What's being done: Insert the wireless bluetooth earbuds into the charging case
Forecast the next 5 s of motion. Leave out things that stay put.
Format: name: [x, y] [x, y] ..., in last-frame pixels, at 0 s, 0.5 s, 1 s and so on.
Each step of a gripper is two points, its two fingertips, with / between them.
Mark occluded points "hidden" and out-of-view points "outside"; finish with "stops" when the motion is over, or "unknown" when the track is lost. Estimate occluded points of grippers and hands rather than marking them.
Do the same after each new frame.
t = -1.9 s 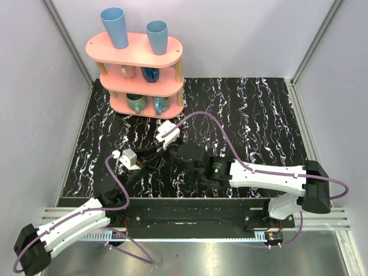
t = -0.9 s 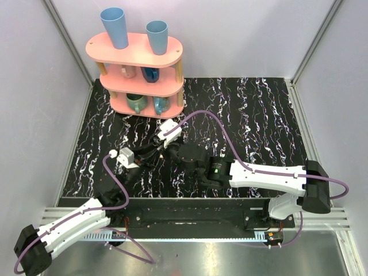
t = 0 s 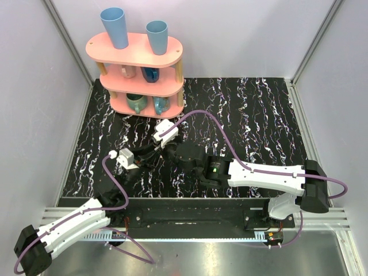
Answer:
right gripper: [156, 145]/[159, 148] [157, 146]/[159, 148] [157, 146]/[159, 148] [158, 145]/[161, 147] [159, 144]/[161, 146] [158, 143]/[160, 145] [156, 143]/[159, 145] [157, 142]/[159, 144] [157, 140]/[159, 143] [157, 139]/[159, 142] [155, 137]/[157, 141]

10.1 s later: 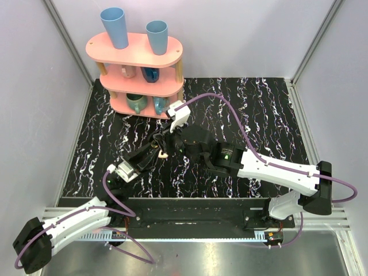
right gripper: [154, 137]/[157, 142] [154, 137]/[157, 142] [154, 137]/[157, 142] [155, 137]/[157, 142] [155, 138]/[158, 142] [156, 138]/[159, 143] [164, 140]/[166, 145] [193, 149]/[193, 159] [212, 169]/[210, 181] [213, 192]/[212, 202] [210, 196]/[210, 203]

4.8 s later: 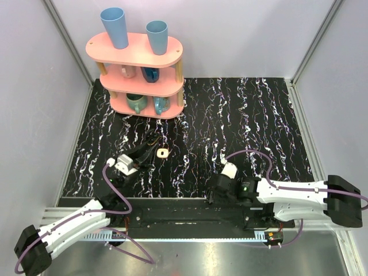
black charging case: [152, 138] [153, 137] [154, 137] [154, 137] [155, 138] [161, 143] [170, 149] [174, 153] hidden hidden hidden
left gripper: [148, 140]/[158, 144] [148, 140]/[158, 144] [148, 140]/[158, 144] [148, 140]/[158, 144] [149, 141]/[159, 145] [156, 145]/[165, 150] [167, 149]/[173, 157] [172, 153]/[175, 161] stops
right gripper: [210, 195]/[210, 203] [210, 198]/[210, 204] [210, 200]/[210, 205] [209, 201]/[210, 204] [207, 197]/[209, 200] [198, 180]/[200, 183] [183, 157]/[185, 160] [174, 152]/[176, 155] [172, 155]/[174, 158] stops

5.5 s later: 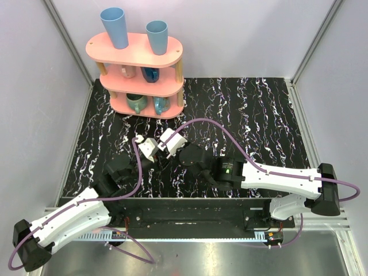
left gripper: [172, 152]/[173, 160] [172, 152]/[173, 160] [171, 151]/[173, 160] [172, 152]/[173, 160] [173, 153]/[174, 161] [173, 153]/[175, 161] [174, 152]/[176, 160] [175, 151]/[177, 159] [176, 150]/[179, 158] [177, 151]/[180, 159] [179, 149]/[182, 157]
right gripper: [169, 155]/[171, 157] [170, 155]/[172, 158] [170, 155]/[173, 157] [170, 156]/[173, 159] [170, 158]/[172, 161] [167, 159]/[170, 163] [173, 160]/[175, 165] [178, 152]/[181, 157] [182, 140]/[185, 146] [175, 142]/[181, 153] [179, 137]/[184, 150]

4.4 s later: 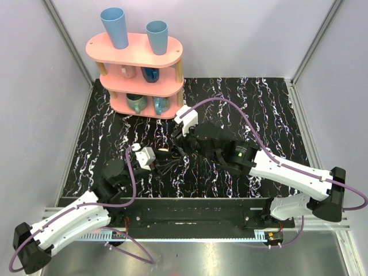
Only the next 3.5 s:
black charging case: [177, 152] [179, 151] [182, 150] [186, 151] [191, 154] [194, 154] stops
left gripper: [177, 151]/[180, 159] [179, 149]/[182, 157] [181, 147]/[183, 155] [185, 148]/[188, 156] [191, 150]/[194, 159] [192, 149]/[196, 159] [182, 142]/[181, 156] [171, 137]/[165, 155]
right gripper: [174, 143]/[180, 153] [179, 138]/[184, 150] [183, 133]/[188, 148] [193, 130]/[195, 147] [206, 128]/[204, 147] [215, 127]/[210, 146] [226, 122]/[220, 141] [240, 116]/[232, 134]

